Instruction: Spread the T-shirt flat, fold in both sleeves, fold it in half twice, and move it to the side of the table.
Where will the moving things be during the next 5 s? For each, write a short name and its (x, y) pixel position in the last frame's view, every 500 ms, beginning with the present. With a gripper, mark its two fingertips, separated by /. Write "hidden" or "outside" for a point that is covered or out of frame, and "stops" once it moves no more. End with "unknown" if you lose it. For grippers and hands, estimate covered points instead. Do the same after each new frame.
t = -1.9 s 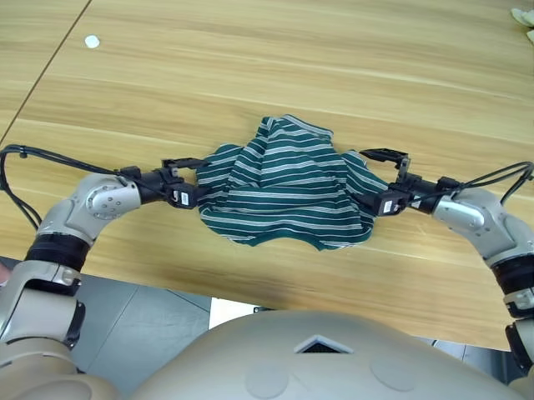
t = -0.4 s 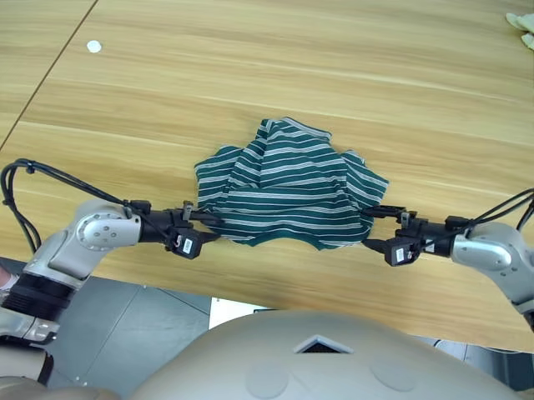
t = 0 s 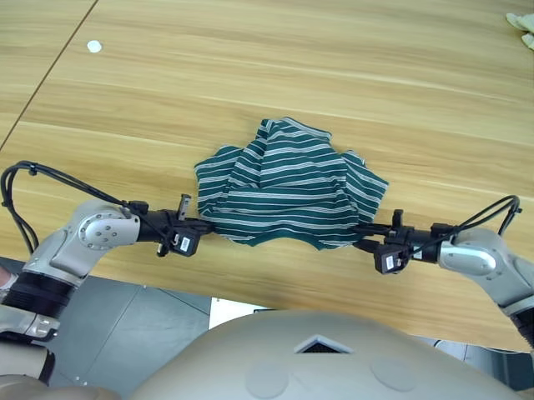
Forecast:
green striped T-shirt: (290, 190) (290, 190) (298, 188) (294, 190) (293, 191) (293, 190) (299, 174) (317, 257) (305, 150) (317, 64) (284, 162)
left gripper: (215, 224)/(214, 229) (226, 222)/(225, 224) (219, 199)/(218, 202) (249, 224)/(246, 245) (260, 232)/(256, 251) (259, 234)/(257, 243) (241, 174)/(241, 180) (139, 203)/(137, 211) (177, 71)/(175, 77) (183, 57)/(184, 62) (222, 229)/(221, 232)
right gripper: (350, 228)/(352, 243) (350, 236)/(351, 239) (396, 180)/(396, 185) (369, 197)/(369, 202) (362, 201)/(362, 206) (360, 202)/(360, 207) (373, 181)/(373, 186) outside (406, 3)/(406, 7) (469, 21)/(467, 26) (367, 206)/(367, 209)

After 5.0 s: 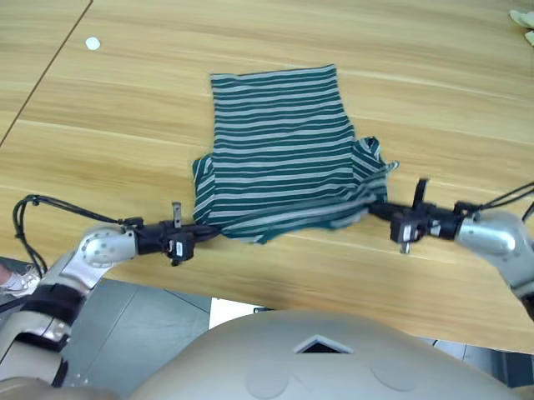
green striped T-shirt: (284, 162) (282, 169) (280, 175) (280, 179) (280, 182) (275, 187) (282, 194) (282, 194) (282, 194) (284, 196) (293, 205)
left gripper: (222, 229)/(221, 232) (213, 209)/(213, 216) (204, 189)/(205, 201) (201, 182)/(201, 196) (189, 191)/(187, 203) (187, 178)/(184, 193) (189, 227)/(188, 242) (187, 219)/(185, 234) (184, 211)/(182, 226) (182, 204)/(181, 218) (184, 201)/(182, 215)
right gripper: (367, 206)/(367, 209) (342, 194)/(341, 213) (318, 182)/(316, 216) (305, 175)/(303, 219) (311, 176)/(310, 219) (320, 178)/(317, 222) (324, 191)/(315, 239) (342, 159)/(327, 208) (361, 127)/(339, 176) (374, 109)/(348, 158) (369, 145)/(350, 192)

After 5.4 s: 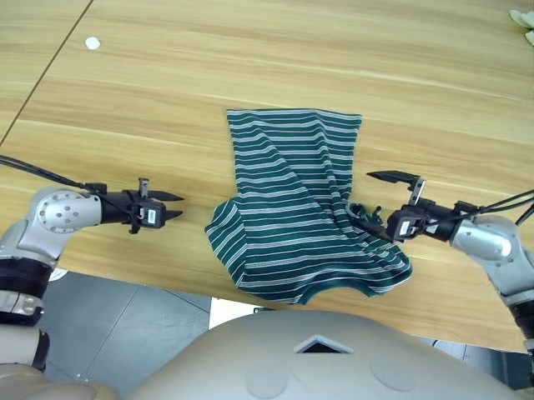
green striped T-shirt: (300, 212) (297, 211) (291, 207) (286, 201) (286, 196) stops
left gripper: (185, 198)/(184, 212) (229, 197)/(227, 213) (213, 201)/(210, 216) (204, 197)/(202, 211) (206, 184)/(205, 198) (189, 179)/(188, 193) (176, 180)/(175, 198) (178, 183)/(177, 204) (183, 195)/(182, 201) (186, 188)/(185, 191) (189, 195)/(188, 198)
right gripper: (365, 173)/(351, 220) (374, 167)/(361, 210) (381, 163)/(367, 205) (396, 161)/(378, 203) (414, 145)/(388, 188) (422, 131)/(391, 175) (421, 133)/(390, 178) (419, 137)/(389, 181) (417, 138)/(388, 182) stops

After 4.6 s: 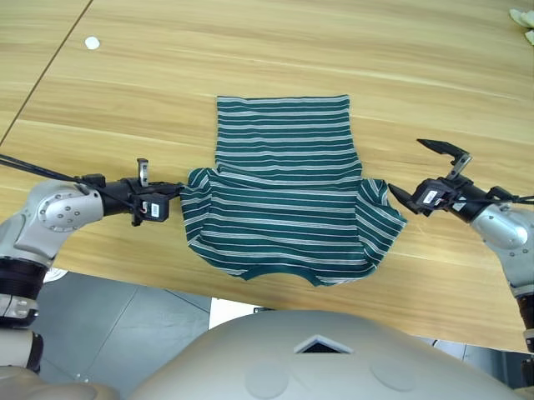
left gripper: (186, 186)/(185, 189) (194, 195)/(193, 198) (231, 193)/(230, 197) (249, 195)/(248, 202) (253, 173)/(255, 205) (208, 120)/(227, 172) (202, 146)/(218, 190) (203, 139)/(219, 185) (220, 134)/(234, 183) (234, 137)/(246, 183) (240, 132)/(254, 177)
right gripper: (416, 139)/(387, 182) (415, 140)/(387, 184) (412, 138)/(383, 182) (411, 139)/(383, 184) (410, 141)/(383, 185) (408, 141)/(380, 186) (408, 141)/(380, 186) (408, 141)/(380, 186) (407, 142)/(380, 187) (407, 142)/(379, 187) (406, 153)/(382, 194)

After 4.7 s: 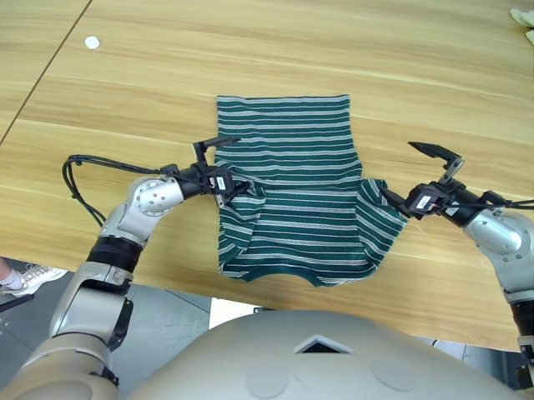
left gripper: (241, 138)/(252, 182) (239, 126)/(255, 172) (238, 114)/(258, 162) (236, 102)/(261, 152) (236, 102)/(262, 152) (236, 103)/(263, 152) (238, 104)/(263, 152) (239, 104)/(264, 153) (241, 104)/(265, 153) (242, 104)/(266, 153) (234, 118)/(254, 169)
right gripper: (407, 143)/(379, 187) (405, 163)/(384, 201) (403, 184)/(390, 215) (401, 204)/(395, 229) (397, 221)/(395, 224) (395, 223)/(394, 226) (382, 208)/(381, 212) (350, 210)/(349, 213) (334, 218)/(334, 222) (329, 226)/(329, 229) (359, 201)/(354, 216)

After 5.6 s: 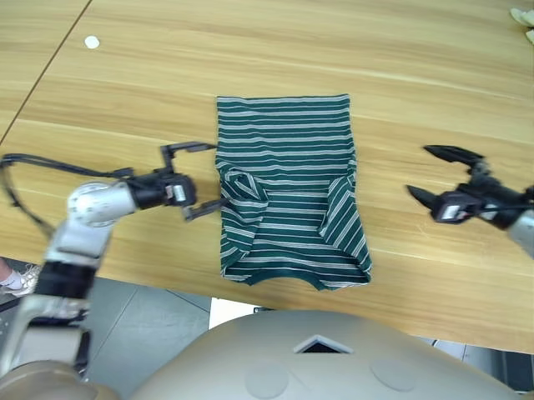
green striped T-shirt: (288, 192) (288, 192) (289, 195) (290, 199) (291, 203) (290, 195) (288, 185) (286, 173) stops
left gripper: (218, 147)/(231, 199) (234, 220)/(232, 269) (235, 246)/(232, 282) (233, 260)/(231, 282) (232, 275)/(230, 282) (230, 233)/(230, 237) (229, 177)/(229, 181) (232, 142)/(234, 146) (222, 116)/(229, 121) (203, 96)/(216, 102) (191, 84)/(209, 91)
right gripper: (422, 147)/(406, 185) (374, 228)/(374, 266) (362, 255)/(364, 285) (359, 269)/(360, 287) (355, 282)/(355, 289) (355, 243)/(355, 248) (355, 191)/(355, 196) (342, 150)/(342, 155) (338, 138)/(338, 152) (340, 146)/(339, 174) (341, 150)/(340, 188)

